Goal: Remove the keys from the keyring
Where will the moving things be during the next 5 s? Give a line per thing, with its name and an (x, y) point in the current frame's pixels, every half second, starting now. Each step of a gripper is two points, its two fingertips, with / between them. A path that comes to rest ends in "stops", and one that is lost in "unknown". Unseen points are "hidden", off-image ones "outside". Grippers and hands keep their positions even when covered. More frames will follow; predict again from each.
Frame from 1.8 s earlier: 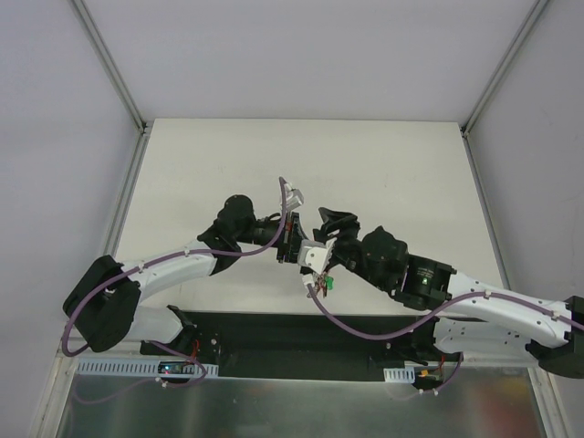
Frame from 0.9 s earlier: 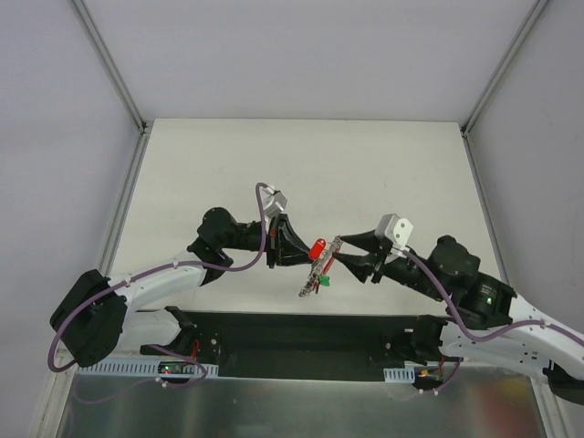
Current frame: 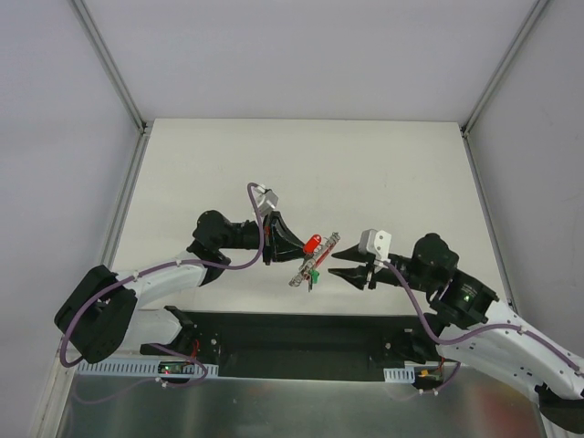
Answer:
metal key holder with red handle and rings: (315, 259) (315, 258) (315, 257) (314, 258) (312, 262) (312, 261) (312, 262) (313, 263) (322, 264) (329, 263) (329, 262)
key with red tag: (311, 245) (312, 245) (312, 245) (312, 245) (310, 246) (311, 246) (311, 247) (310, 247) (320, 248) (326, 249) (326, 248)
robot's left gripper: (312, 252)/(312, 252) (313, 251)/(312, 252) (313, 251)/(312, 251) (312, 250)/(312, 251) (312, 253)/(311, 254) (312, 253)/(311, 254) (311, 253)/(311, 254) (311, 255)/(311, 255) (311, 250)/(310, 254) (308, 231)/(311, 246) (319, 235)/(321, 252)
robot's right gripper: (328, 269)/(332, 256) (324, 265)/(326, 254) (320, 261)/(322, 251) (318, 255)/(321, 246) (316, 255)/(318, 246) (315, 254)/(316, 248) (314, 253)/(315, 249) (314, 252)/(314, 251) (320, 253)/(320, 252) (331, 252)/(331, 252) (329, 253)/(329, 253)

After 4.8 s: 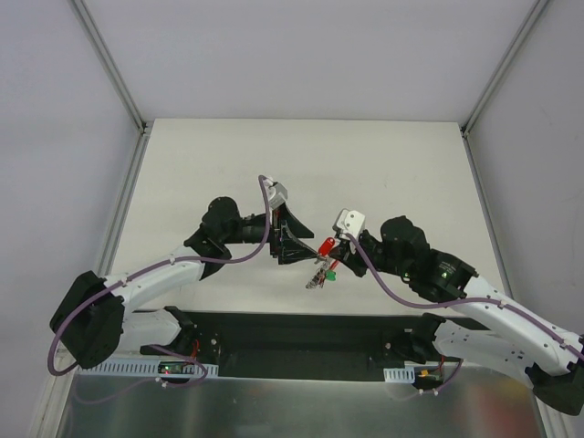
metal key holder with red handle and rings: (329, 263) (329, 260) (329, 258) (328, 253) (328, 248) (328, 243) (324, 235) (321, 233) (322, 236) (325, 238) (323, 244)
key with red tag: (326, 249) (326, 247) (326, 245) (324, 241) (322, 235) (321, 230) (317, 225) (315, 223) (315, 226) (321, 234) (321, 246)
robot's left gripper: (315, 234)/(318, 252) (327, 236)/(328, 251) (331, 243)/(331, 244) (327, 238)/(327, 238) (325, 234)/(325, 235) (322, 230)/(322, 230) (318, 223)/(318, 224) (316, 225)/(316, 225) (318, 229)/(318, 229) (309, 233)/(314, 240) (297, 219)/(303, 231)
robot's right gripper: (329, 253)/(330, 252) (328, 253)/(328, 253) (331, 251)/(331, 251) (334, 248)/(334, 248) (338, 240)/(338, 240) (335, 232)/(335, 232) (331, 223)/(331, 223) (326, 220)/(326, 220) (322, 223)/(322, 223) (327, 224)/(327, 224) (325, 230)/(325, 230)

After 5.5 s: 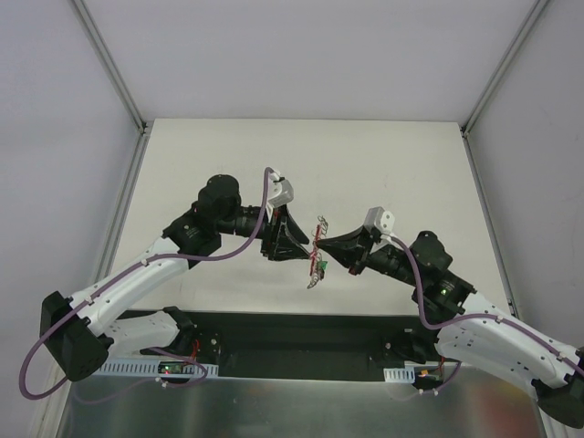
metal key holder with red handle and rings: (317, 252) (313, 256) (312, 256) (306, 256) (303, 256) (301, 258) (300, 259) (298, 260) (300, 260) (304, 259) (307, 258)
key with red tag: (315, 255) (310, 255) (308, 257) (302, 259) (298, 260) (297, 262) (297, 263) (296, 264) (298, 264) (302, 262) (306, 260)
robot's left gripper: (311, 241)/(311, 254) (317, 249)/(316, 255) (316, 250)/(316, 251) (310, 250)/(310, 251) (309, 252)/(309, 253) (307, 254)/(307, 255) (308, 255)/(308, 256) (307, 256)/(307, 257) (305, 257)/(305, 258) (302, 256)/(303, 257) (301, 246)/(303, 255)
robot's right gripper: (317, 242)/(317, 242) (314, 246)/(314, 246) (315, 245)/(315, 245) (321, 239)/(321, 239) (318, 256)/(322, 241) (313, 257)/(313, 244) (309, 259)/(309, 250) (307, 258)/(307, 253) (304, 259)/(304, 255) (301, 258)/(301, 256) (303, 253)/(303, 253)

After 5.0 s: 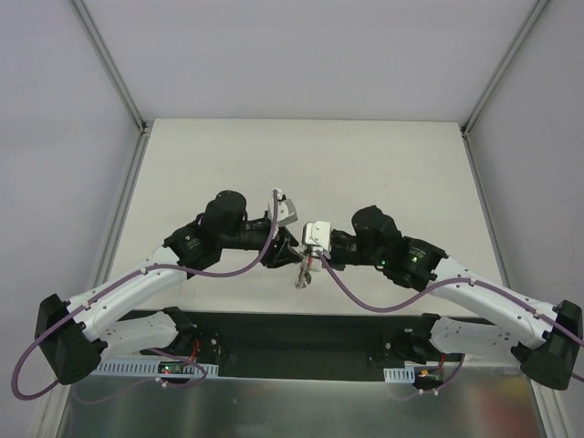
metal key holder with red handle and rings: (308, 258) (313, 249) (317, 238) (314, 236) (308, 238) (306, 236) (309, 235) (312, 236) (323, 226) (332, 232) (336, 235)
key with red tag: (307, 260) (312, 250) (314, 238) (309, 235) (305, 238) (303, 238) (305, 238) (308, 240) (290, 240) (249, 224) (234, 229)
robot's left gripper: (301, 244)/(304, 257) (291, 230)/(298, 253) (295, 232)/(302, 253) (297, 225)/(304, 246) (300, 221)/(305, 245) (304, 230)/(305, 241) (310, 241)/(311, 242) (314, 239)/(314, 240) (298, 251)/(299, 252) (255, 216)/(256, 216) (231, 230)/(238, 228)
robot's right gripper: (305, 253)/(305, 253) (314, 243)/(314, 243) (320, 228)/(320, 228) (317, 227)/(317, 227) (313, 230)/(313, 230) (310, 231)/(310, 231) (306, 226)/(306, 226) (308, 222)/(308, 221) (327, 217)/(327, 217) (338, 223)/(338, 223) (339, 228)/(339, 228)

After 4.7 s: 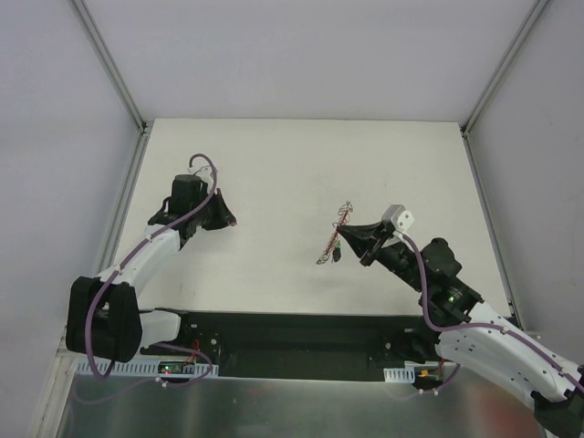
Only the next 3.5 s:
metal key holder with red handle and rings: (335, 234) (337, 236) (331, 239) (325, 231) (349, 220) (363, 243) (368, 246) (370, 246)
robot's left gripper: (236, 218)/(237, 217) (223, 230)/(239, 225) (248, 200)/(264, 207) (291, 222)/(303, 240) (292, 217)/(306, 235) (274, 210)/(296, 233) (264, 208)/(288, 233) (257, 205)/(282, 231)
robot's right gripper: (338, 227)/(338, 226) (339, 230)/(339, 230) (333, 232)/(334, 232) (329, 223)/(329, 223) (350, 214)/(350, 214) (369, 223)/(369, 223) (365, 213)/(394, 212) (382, 239)/(413, 237)

